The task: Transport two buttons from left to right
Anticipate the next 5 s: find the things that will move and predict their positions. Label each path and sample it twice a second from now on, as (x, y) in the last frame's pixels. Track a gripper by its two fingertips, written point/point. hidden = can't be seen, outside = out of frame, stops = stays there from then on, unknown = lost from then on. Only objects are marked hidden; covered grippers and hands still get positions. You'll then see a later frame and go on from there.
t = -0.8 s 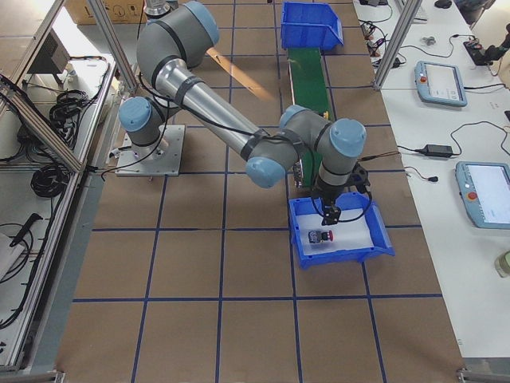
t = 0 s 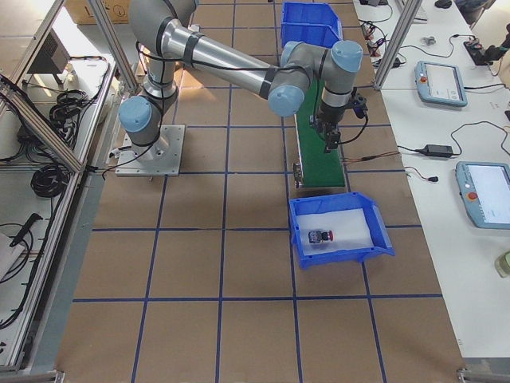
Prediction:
yellow-capped push button: (319, 120) (319, 123) (320, 126) (321, 128) (321, 130) (323, 132) (328, 135) (335, 156) (344, 189) (356, 221) (355, 226)
robot's right gripper: (319, 135)/(326, 154) (325, 121)/(329, 138) (326, 115)/(329, 131) (322, 113)/(324, 129) (317, 121)/(318, 137) (317, 132)/(318, 139) (322, 136)/(324, 143) (328, 154)/(331, 162) (332, 192)/(336, 202) (349, 219)/(354, 230) (349, 224)/(353, 234)

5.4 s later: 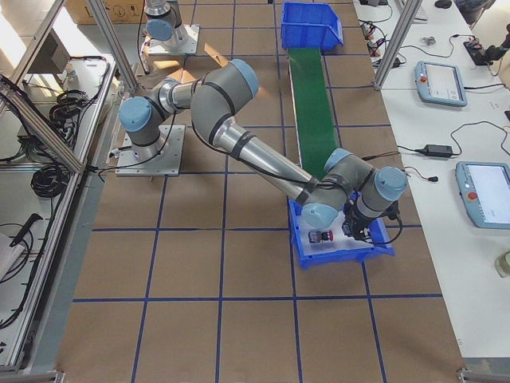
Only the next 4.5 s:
robot's right gripper: (345, 226)/(350, 236) (346, 216)/(356, 239) (340, 186)/(350, 210) (309, 144)/(316, 166) (299, 101)/(305, 121) (307, 67)/(312, 83) (292, 55)/(294, 70) stops

